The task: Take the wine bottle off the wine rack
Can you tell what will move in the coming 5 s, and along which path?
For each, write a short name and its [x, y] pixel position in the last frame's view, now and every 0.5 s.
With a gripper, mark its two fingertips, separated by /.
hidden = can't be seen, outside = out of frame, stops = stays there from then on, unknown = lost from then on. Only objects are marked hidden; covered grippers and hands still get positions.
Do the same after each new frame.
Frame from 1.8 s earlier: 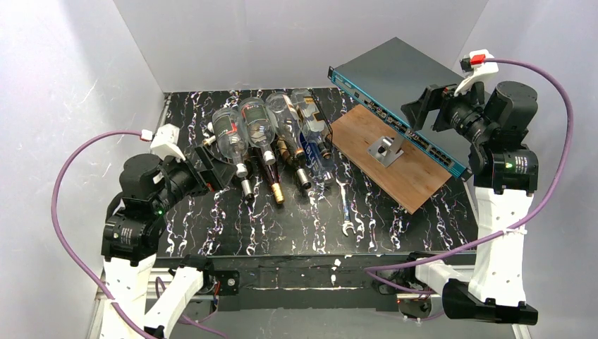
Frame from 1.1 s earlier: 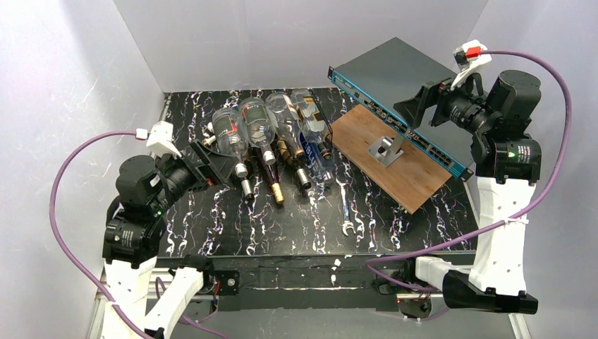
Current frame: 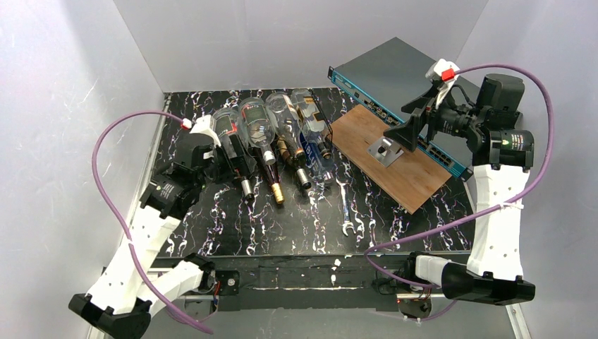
left gripper: [238, 180]/[255, 167] [236, 175]/[253, 166] [234, 172]/[251, 164] [234, 168]/[250, 162] [234, 166]/[248, 162] [235, 166]/[247, 162] [235, 167]/[246, 163] [234, 169]/[245, 166] [233, 171]/[244, 168] stops

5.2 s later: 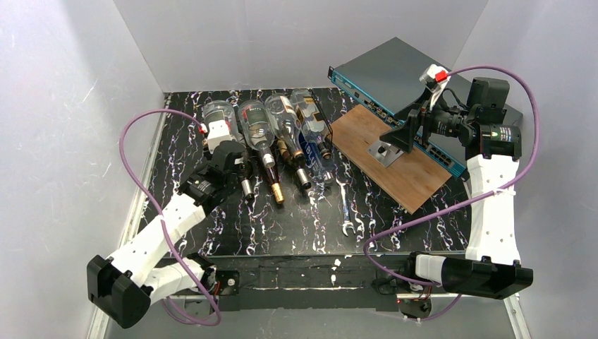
clear bottle with red label: [223, 132] [219, 129] [226, 129] [236, 130] [255, 133] [289, 145] [307, 156] [319, 174] [319, 190] [317, 206] [317, 211]
left gripper: [227, 170]/[238, 168] [222, 169]/[233, 167] [226, 170]/[237, 169] [232, 171]/[244, 171] [249, 173]/[260, 174] [274, 179]/[284, 183] [289, 190]/[299, 194] [299, 204]/[309, 210] [298, 218]/[308, 223] [295, 229]/[306, 234] [295, 231]/[306, 237]
right gripper: [393, 116]/[379, 138] [393, 117]/[379, 139] [393, 118]/[378, 140] [393, 119]/[378, 141] [392, 121]/[377, 142] [387, 127]/[375, 147] [380, 134]/[370, 158] [372, 147]/[365, 174] [370, 155]/[366, 184] [364, 166]/[363, 193] [343, 186]/[353, 217]

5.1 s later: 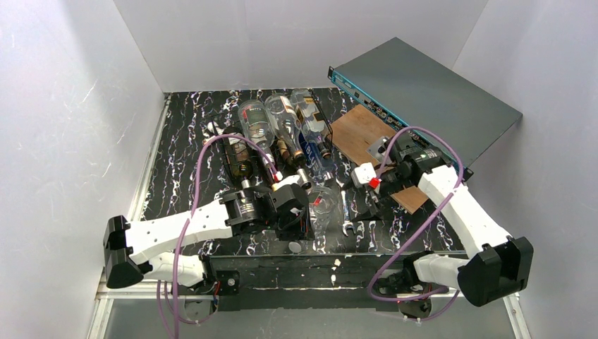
left gripper: [295, 231]/[306, 237] [297, 234]/[309, 238] [296, 231]/[310, 234] [297, 231]/[312, 232] [299, 229]/[322, 225] [299, 226]/[327, 216] [299, 223]/[328, 210] [294, 227]/[318, 212] [286, 235]/[304, 216] [287, 232]/[299, 212] [296, 224]/[308, 205]
right gripper: [341, 188]/[351, 220] [326, 194]/[338, 222] [315, 200]/[328, 225] [313, 203]/[326, 228] [313, 202]/[326, 228] [314, 200]/[326, 227] [316, 199]/[327, 227] [319, 199]/[328, 227] stops

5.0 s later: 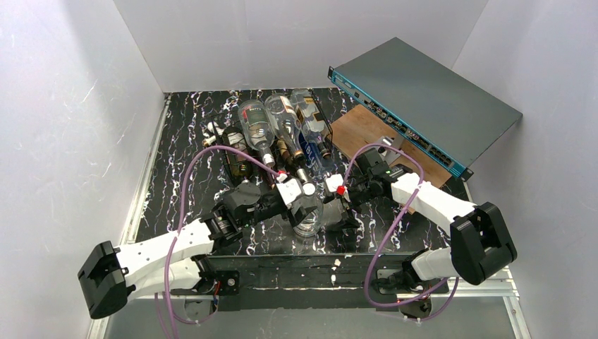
clear bottle with red label: [306, 214] [307, 214] [294, 223] [266, 225] [235, 214] [216, 193] [195, 177] [181, 148] [180, 146] [179, 143] [178, 141]
left gripper: [295, 225]/[307, 205] [303, 212]/[316, 201] [289, 216]/[301, 206] [260, 217]/[271, 207] [228, 208]/[240, 202] [208, 183]/[220, 181] [184, 153]/[196, 153] [165, 123]/[178, 121] [150, 116]/[179, 110] [135, 110]/[181, 98] [173, 126]/[200, 147]

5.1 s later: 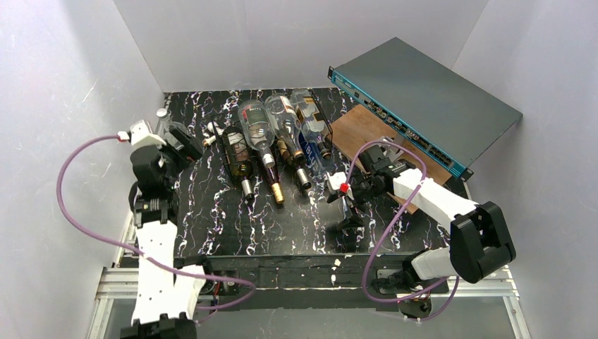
left gripper: [178, 128]/[203, 154] [194, 155]/[221, 177] [215, 195]/[239, 176] [237, 189]/[261, 171] [264, 169]/[285, 155] [269, 162]/[289, 151] [264, 161]/[283, 153] [262, 160]/[281, 153] [262, 159]/[278, 153] stops

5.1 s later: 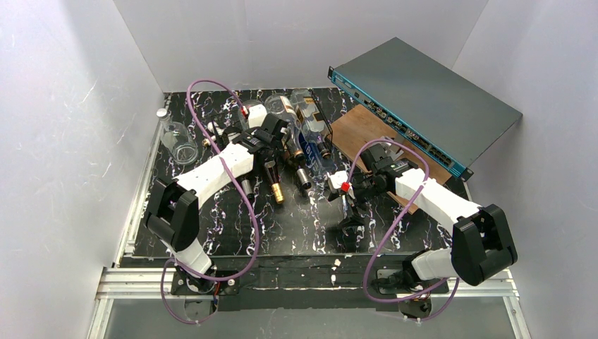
clear bottle with dark green label: [258, 129] [258, 128] [258, 127] [258, 127] [257, 126] [252, 124] [244, 125] [243, 138] [244, 151] [250, 161] [256, 169]
left gripper: [262, 158]/[276, 154] [263, 157]/[275, 154] [263, 158]/[275, 155] [263, 160]/[275, 158] [261, 161]/[274, 158] [256, 160]/[268, 158] [247, 162]/[259, 159] [242, 177]/[254, 175] [239, 189]/[251, 189] [240, 197]/[252, 198] [243, 203]/[254, 206]

